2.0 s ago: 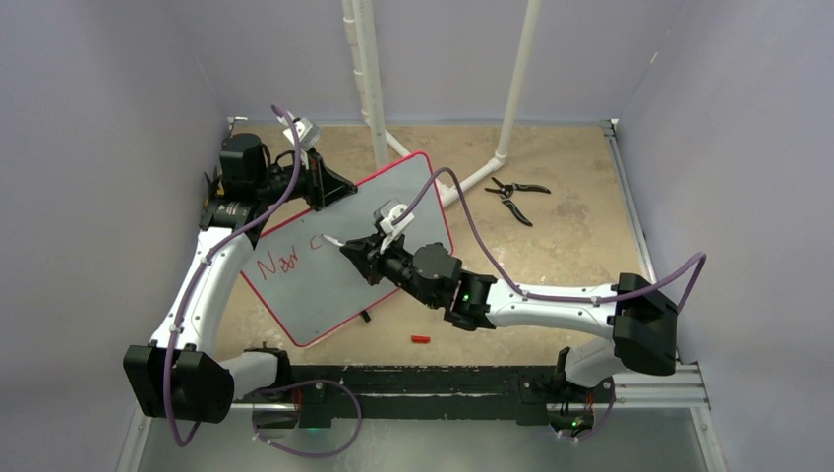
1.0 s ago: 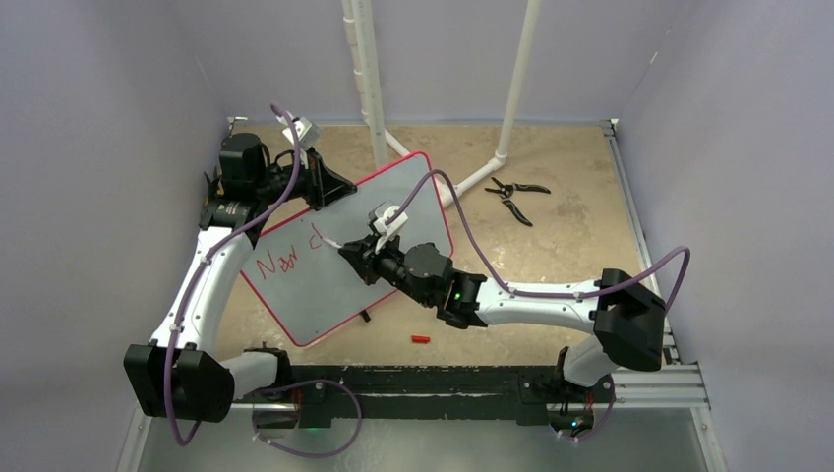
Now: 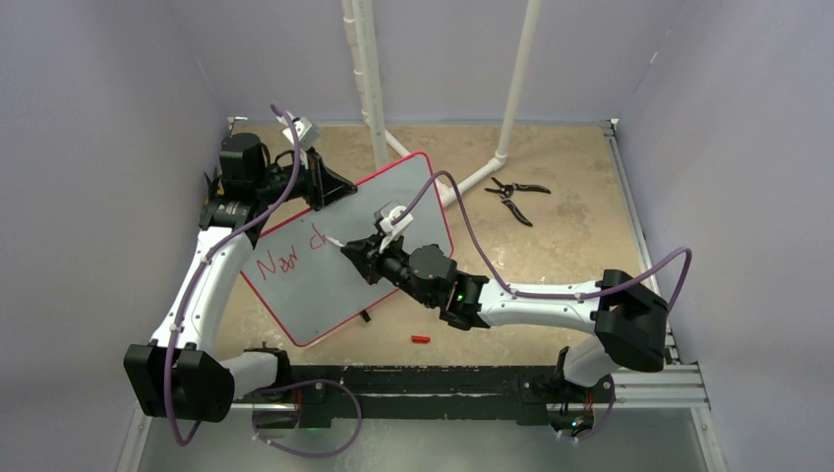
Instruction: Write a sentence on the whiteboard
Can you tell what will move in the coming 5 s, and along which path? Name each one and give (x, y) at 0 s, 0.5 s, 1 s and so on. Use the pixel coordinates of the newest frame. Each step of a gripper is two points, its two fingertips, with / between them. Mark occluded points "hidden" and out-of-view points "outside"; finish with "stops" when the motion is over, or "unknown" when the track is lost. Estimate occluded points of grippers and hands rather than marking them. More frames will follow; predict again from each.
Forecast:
white marker with red tip: (341, 246) (344, 245) (348, 248) (351, 249) (353, 245) (354, 240) (353, 236) (352, 237) (354, 236) stops
robot's right gripper: (344, 244)/(345, 243) (345, 242)/(346, 241) (353, 247)/(354, 246) (355, 250)/(356, 249) (354, 248)/(355, 247) (357, 239)/(358, 238) (358, 236)/(359, 235) (355, 236)/(356, 235) (358, 243)/(359, 242) (359, 235)/(361, 233) (360, 233)/(361, 232)

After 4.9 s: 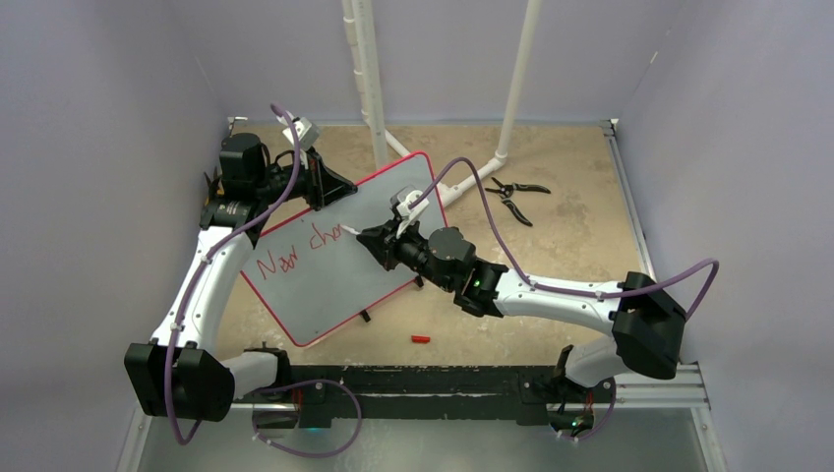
white marker with red tip: (357, 233) (363, 244) (363, 237) (364, 237) (366, 243) (366, 236) (368, 235) (374, 237) (377, 241) (379, 239) (380, 230)
robot's right gripper: (359, 232)/(361, 231) (366, 241)/(367, 240) (368, 231)/(370, 230) (365, 233)/(366, 232) (368, 241)/(369, 240) (368, 234)/(369, 233) (370, 232)/(371, 231) (377, 237)/(378, 236) (378, 240)/(379, 239) (380, 240)/(382, 239) (385, 230)/(386, 229)

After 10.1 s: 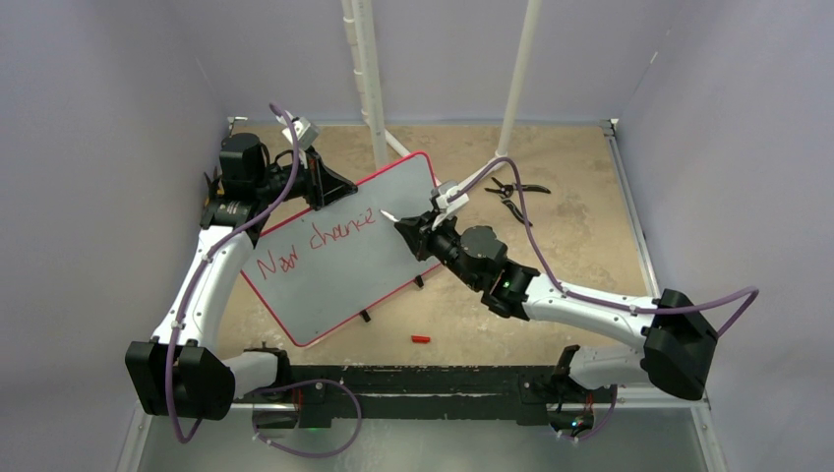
white marker with red tip: (396, 222) (391, 214) (391, 218) (392, 222) (395, 225) (398, 232) (399, 232) (408, 213) (410, 207) (418, 196) (413, 199)
robot's right gripper: (398, 220)/(399, 219) (394, 212)/(396, 211) (393, 216)/(394, 215) (393, 221)/(395, 220) (398, 223)/(400, 223) (400, 230)/(401, 229) (401, 231)/(403, 230) (409, 212)/(411, 211) (415, 204)/(417, 203) (420, 195)/(421, 194) (413, 198)/(415, 198)

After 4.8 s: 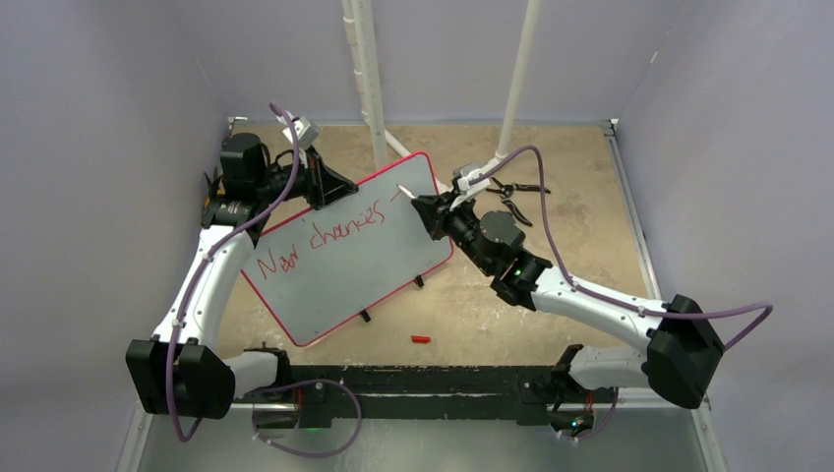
white marker with red tip: (413, 198) (412, 202) (418, 217) (420, 211) (422, 205) (421, 206) (426, 214) (424, 210) stops
robot's right gripper: (415, 197)/(416, 196) (414, 200)/(416, 199) (419, 216)/(421, 215) (428, 206)/(429, 206) (423, 203)/(425, 203) (421, 206)/(423, 206) (426, 212)/(427, 211) (428, 201)/(429, 200) stops

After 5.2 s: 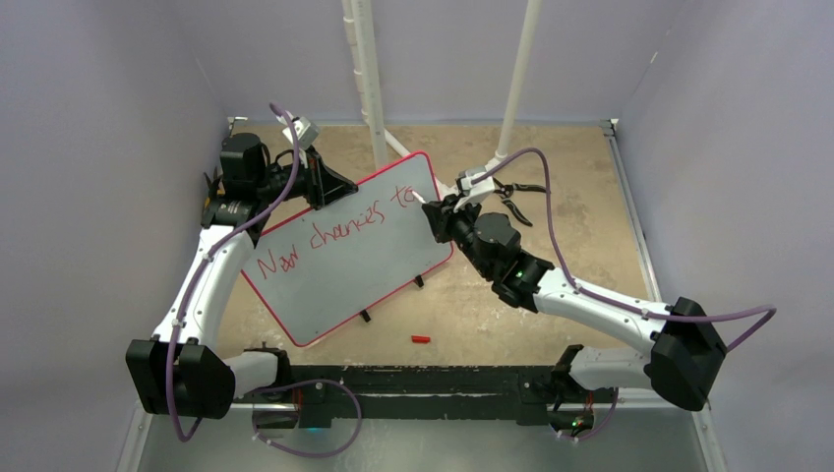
white marker with red tip: (425, 203) (427, 210) (417, 226) (375, 265) (337, 292) (327, 287) (323, 287) (331, 293) (328, 284) (333, 291) (343, 308)
robot's right gripper: (426, 202)/(428, 202) (428, 208)/(430, 208) (431, 214)/(433, 214) (364, 292)/(365, 291) (334, 288)/(335, 287) (331, 284)/(332, 283) (321, 290)/(322, 289) (331, 292)/(332, 291) (327, 279)/(328, 278) (339, 293)/(340, 292) (338, 311)/(339, 310)

